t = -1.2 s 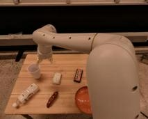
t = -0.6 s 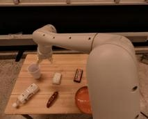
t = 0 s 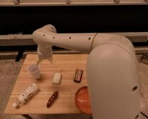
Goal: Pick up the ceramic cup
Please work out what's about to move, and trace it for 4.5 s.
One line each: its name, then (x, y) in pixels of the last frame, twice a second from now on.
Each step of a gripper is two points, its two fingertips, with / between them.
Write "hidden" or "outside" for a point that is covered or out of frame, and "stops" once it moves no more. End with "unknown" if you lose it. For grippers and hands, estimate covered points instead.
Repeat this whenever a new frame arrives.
robot's right gripper: (36, 66)/(50, 63) (35, 66)/(49, 63) (33, 67)/(47, 64) (31, 68)/(45, 64) (30, 68)/(44, 64) (31, 68)/(45, 65) (32, 69)/(45, 66) (33, 70)/(45, 67) (37, 70)/(42, 69) (37, 68)/(41, 67)

